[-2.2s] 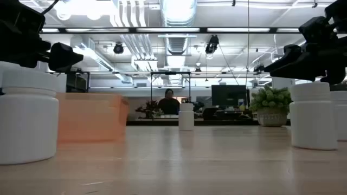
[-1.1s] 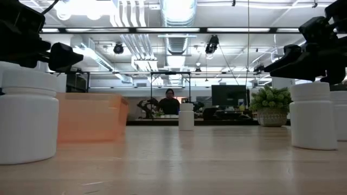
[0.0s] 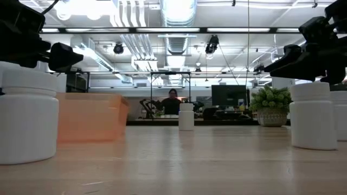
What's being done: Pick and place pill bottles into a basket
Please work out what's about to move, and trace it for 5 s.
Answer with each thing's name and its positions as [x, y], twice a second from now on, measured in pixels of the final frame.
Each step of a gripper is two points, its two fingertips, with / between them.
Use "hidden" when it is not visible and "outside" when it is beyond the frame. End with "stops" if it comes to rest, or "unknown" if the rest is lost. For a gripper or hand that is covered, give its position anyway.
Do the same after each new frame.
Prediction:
robot's right gripper: [270, 74]/[264, 71] [270, 75]/[264, 71] [270, 74]/[264, 71] [270, 74]/[264, 71] [270, 74]/[264, 71] [270, 74]/[264, 71] [270, 74]/[264, 71] [268, 78]/[263, 69] [268, 79]/[263, 69] [262, 52]/[261, 58] [264, 35]/[260, 46]

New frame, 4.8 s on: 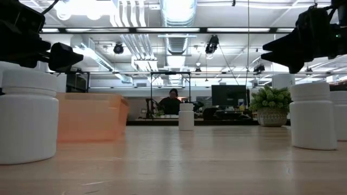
robot's right gripper: [262, 49]/[260, 57] outside/[269, 6] outside outside outside/[287, 12] [326, 7]/[303, 26] [345, 44]/[317, 56] outside/[319, 77] [345, 86]/[316, 91] outside/[318, 100] outside/[318, 108]

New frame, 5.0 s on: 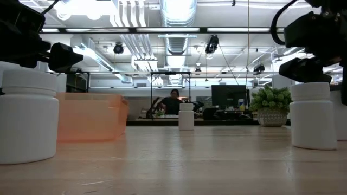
white pill bottle: [340, 116] [340, 116] [340, 116] [340, 116] [340, 116] [340, 116] [333, 109] [296, 82] [251, 69] [207, 62] [167, 58]
robot's right gripper: [346, 104]/[318, 108] [333, 80]/[307, 89] [334, 82]/[308, 92] [336, 88]/[308, 95] [338, 94]/[310, 100] [337, 101]/[314, 107] [326, 95]/[310, 101] [292, 70]/[281, 76] [244, 56]/[239, 60] [199, 51]/[196, 56] [160, 46]/[159, 52]

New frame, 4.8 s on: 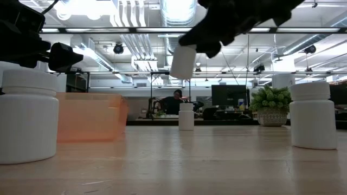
white pill bottle: [184, 58] [149, 58] [130, 61] [112, 67] [101, 82] [103, 96] [105, 101] [106, 105] [105, 109] [103, 115] [103, 115]
robot's right gripper: [178, 44]/[176, 50] [142, 40]/[141, 47] [123, 33]/[123, 40] [101, 51]/[103, 56] [95, 69]/[97, 73] [95, 83]/[97, 86] [96, 84]/[98, 87] [98, 86]/[100, 90] [98, 86]/[100, 90] [97, 84]/[99, 88] [107, 64]/[106, 72]

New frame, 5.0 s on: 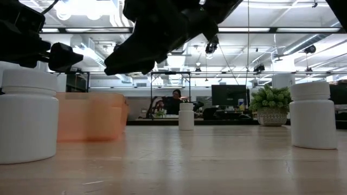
robot's right gripper: [107, 64]/[106, 72] [127, 64]/[124, 73] [182, 37]/[171, 49] [223, 44]/[207, 55] [261, 45]/[240, 56] [286, 44]/[261, 55] [306, 48]/[276, 59] [323, 61]/[288, 72] [327, 75]/[291, 85] [331, 82]/[293, 91] [327, 85]/[289, 94]

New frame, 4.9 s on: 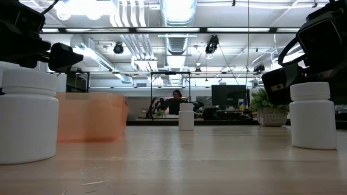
white pill bottle: [313, 116] [310, 112] [307, 108] [306, 106] [265, 87] [204, 78] [169, 69] [152, 51] [127, 60] [114, 71] [112, 75]
robot's right gripper: [328, 83]/[289, 93] [326, 96]/[288, 104] [321, 99]/[283, 107] [318, 96]/[284, 103] [275, 79]/[253, 86] [197, 69]/[189, 77] [164, 61]/[163, 68] [147, 40]/[148, 47] [124, 52]/[125, 59] [105, 65]/[107, 71] [106, 61]/[108, 67]

